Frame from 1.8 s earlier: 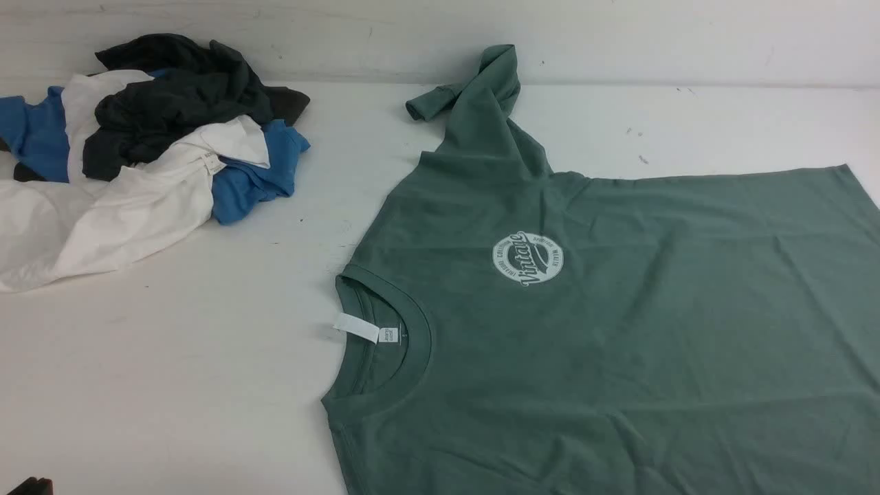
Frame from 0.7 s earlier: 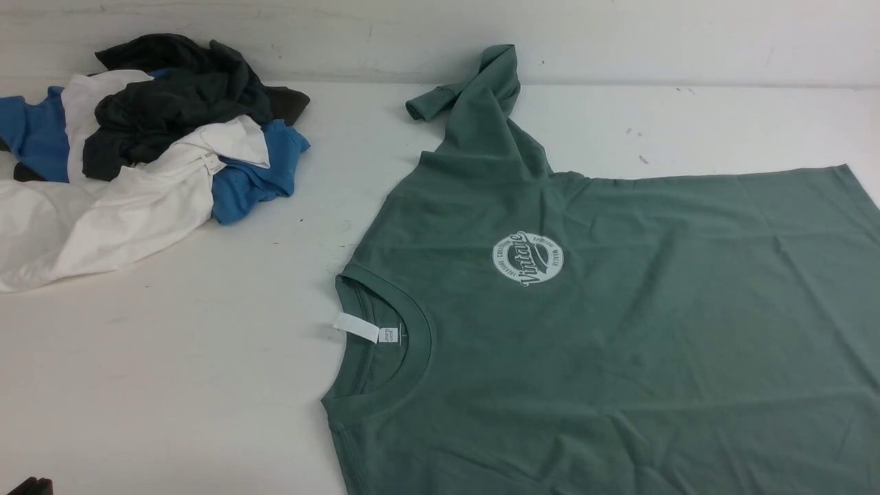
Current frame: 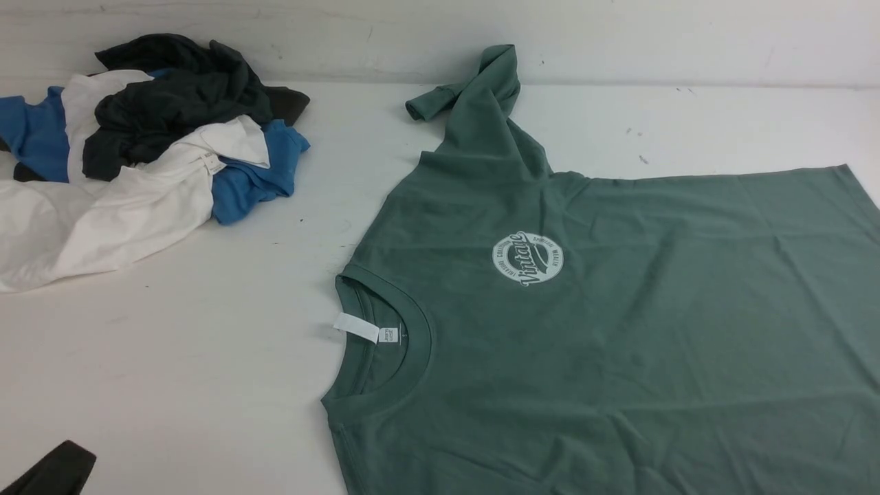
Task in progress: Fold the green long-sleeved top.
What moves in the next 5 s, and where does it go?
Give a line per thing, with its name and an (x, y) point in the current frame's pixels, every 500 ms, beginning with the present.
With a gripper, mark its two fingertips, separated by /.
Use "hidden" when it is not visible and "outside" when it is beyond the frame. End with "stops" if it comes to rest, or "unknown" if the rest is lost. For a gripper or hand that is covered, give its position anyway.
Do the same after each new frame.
robot's left gripper: (80, 459)/(80, 459) outside (52, 139)/(52, 139) (317, 139)/(317, 139) (395, 96)/(415, 90) (402, 155)/(434, 150) (401, 168)/(432, 164) (426, 193)/(428, 193) (417, 152)/(418, 152) (437, 110)/(437, 110) (453, 145)/(453, 145)

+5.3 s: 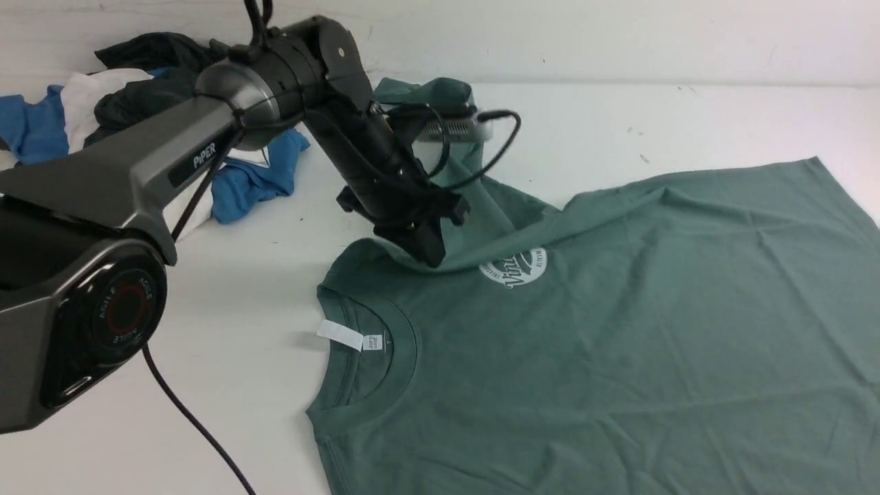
robot's left gripper: (436, 264)/(437, 264) (410, 249)/(438, 255) (410, 137)/(450, 141) (411, 147)/(449, 150) (430, 171)/(438, 172) outside (410, 137)/(417, 137) (410, 139)/(438, 139) (425, 138)/(451, 137) (435, 117)/(435, 117) outside

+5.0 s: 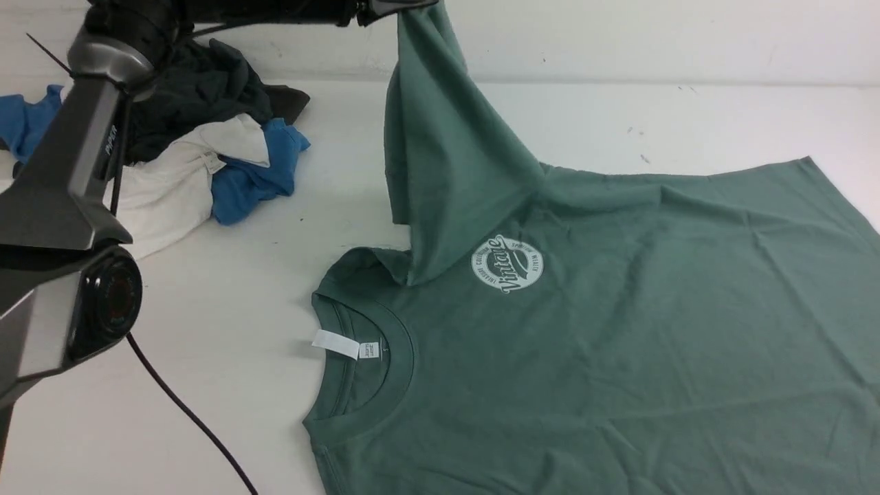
green long-sleeved top: (601, 319) (604, 319) (613, 336) (617, 349) (626, 360) stops
robot's left gripper: outside outside (530, 76)/(530, 76) (475, 285)/(475, 285) (535, 481)/(539, 484) (508, 351)/(550, 358) (428, 275)/(467, 281) (442, 302)/(478, 306) (457, 263)/(462, 264) (451, 201)/(451, 201) (458, 283)/(472, 286)

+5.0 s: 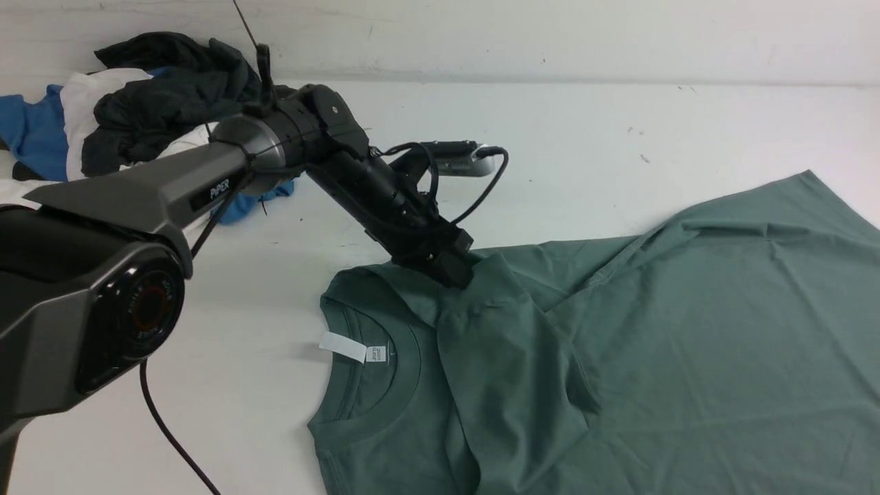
green long-sleeved top: (630, 357) (632, 358) (634, 359) (637, 360) (624, 355) (542, 322) (537, 327) stops
robot's left gripper: (458, 281)/(470, 284) (464, 277)/(484, 280) (455, 274)/(476, 279) (471, 288)/(488, 291) (464, 265)/(465, 265) (399, 167)/(402, 167) (391, 189)/(409, 192) (417, 186)/(439, 192) (427, 181)/(457, 192) (442, 195)/(443, 196) (442, 168)/(445, 169)

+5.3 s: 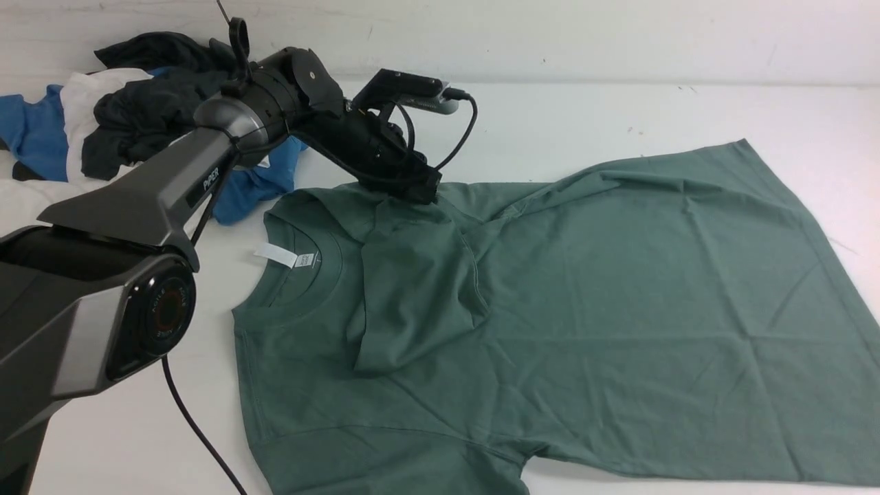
green long-sleeved top: (536, 327) (536, 327) (536, 327) (536, 327) (536, 327) (536, 327) (536, 327) (536, 327) (547, 322) (536, 294) (536, 294)
robot's left gripper: (421, 190)/(437, 196) (427, 194)/(428, 194) (421, 192)/(423, 192) (477, 368)/(480, 369) (529, 448)/(540, 453) (426, 320)/(470, 339) outside outside (344, 333)/(345, 333) (339, 220)/(352, 219) (245, 201)/(261, 205)

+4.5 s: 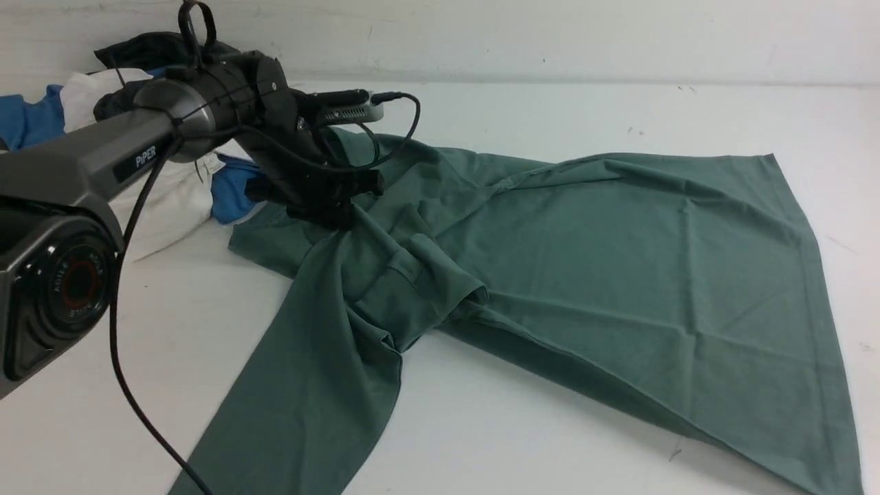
green long-sleeved top: (536, 294) (536, 294) (536, 294) (536, 294) (536, 294) (536, 294) (533, 299) (529, 311) (528, 316) (528, 314) (534, 308)
robot's left gripper: (339, 220)/(352, 219) (245, 201)/(261, 205) outside outside outside outside outside outside outside (277, 197)/(283, 198) (360, 171)/(364, 172)

